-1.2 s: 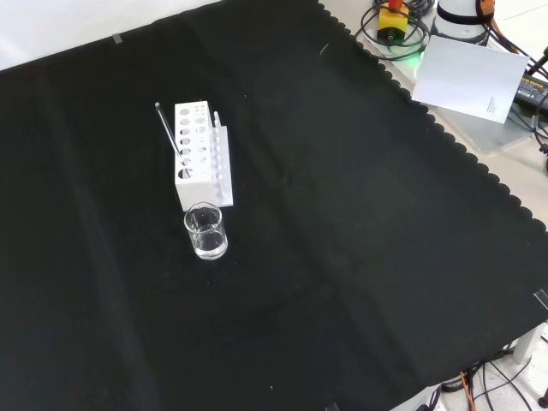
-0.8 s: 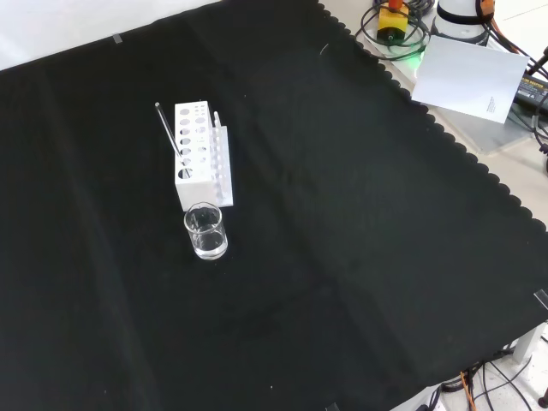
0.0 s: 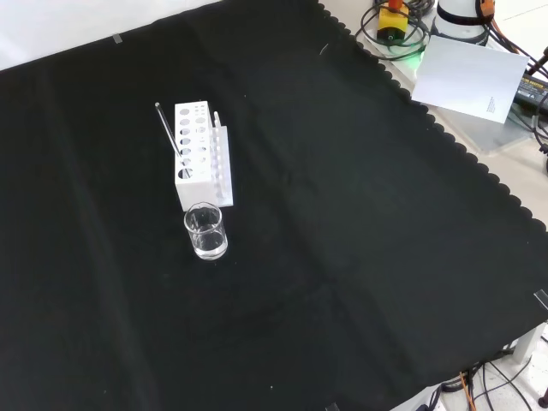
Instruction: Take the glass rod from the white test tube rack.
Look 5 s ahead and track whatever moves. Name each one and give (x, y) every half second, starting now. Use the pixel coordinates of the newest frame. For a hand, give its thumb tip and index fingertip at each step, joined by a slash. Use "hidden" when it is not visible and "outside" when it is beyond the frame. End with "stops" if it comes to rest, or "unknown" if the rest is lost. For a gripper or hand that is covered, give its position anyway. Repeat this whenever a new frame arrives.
white five-fingered robot hand: outside outside outside outside (198, 22)/(133, 15) (178, 55)/(127, 54) (172, 68)/(124, 68) (170, 80)/(126, 80) (174, 88)/(132, 88) (179, 99)/(140, 99) (184, 110)/(149, 110)

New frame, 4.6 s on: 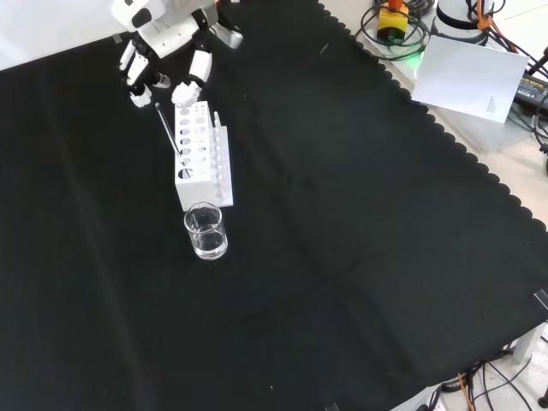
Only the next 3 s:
glass rod: (177, 149) (178, 149) (181, 150) (180, 150) (182, 149) (180, 130) (178, 107)
white five-fingered robot hand: (181, 101)/(142, 101) (185, 112)/(151, 112) (186, 119)/(158, 121) (180, 122)/(154, 124) (181, 121)/(163, 122) (185, 100)/(169, 99) (189, 74)/(174, 71)

